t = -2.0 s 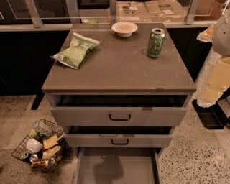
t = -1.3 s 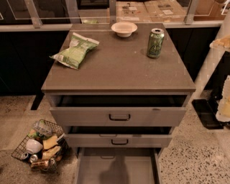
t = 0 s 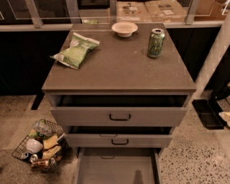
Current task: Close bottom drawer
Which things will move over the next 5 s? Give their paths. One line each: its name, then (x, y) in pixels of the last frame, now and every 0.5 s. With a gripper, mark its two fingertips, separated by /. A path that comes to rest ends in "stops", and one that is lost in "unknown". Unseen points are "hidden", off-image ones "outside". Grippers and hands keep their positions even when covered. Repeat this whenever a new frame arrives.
robot gripper: (219, 114)/(229, 172) (217, 116)/(228, 175) (213, 121)/(222, 181) (205, 132)/(211, 183) (195, 145)/(203, 183) (193, 150)/(201, 183) (191, 155)/(198, 183) (189, 160)/(196, 183) (183, 171)/(190, 183) (180, 176)/(187, 183) outside

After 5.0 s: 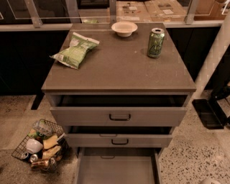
gray drawer with black handle: (118, 172) (118, 172) (118, 172) (118, 172) (118, 172) (118, 172) (118, 172) (118, 172) (118, 171) (118, 171) (118, 166)

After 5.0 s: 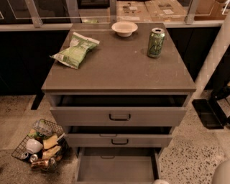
gray drawer with black handle: (118, 166) (118, 161) (118, 157) (118, 155) (118, 152) (118, 151) (118, 150) (118, 149) stops
robot gripper: outside outside (141, 179)/(142, 183) (142, 171)/(143, 183) (142, 167)/(143, 178) (142, 165)/(143, 176) (142, 163)/(144, 175) (143, 162)/(145, 173) (143, 162)/(145, 171) stops

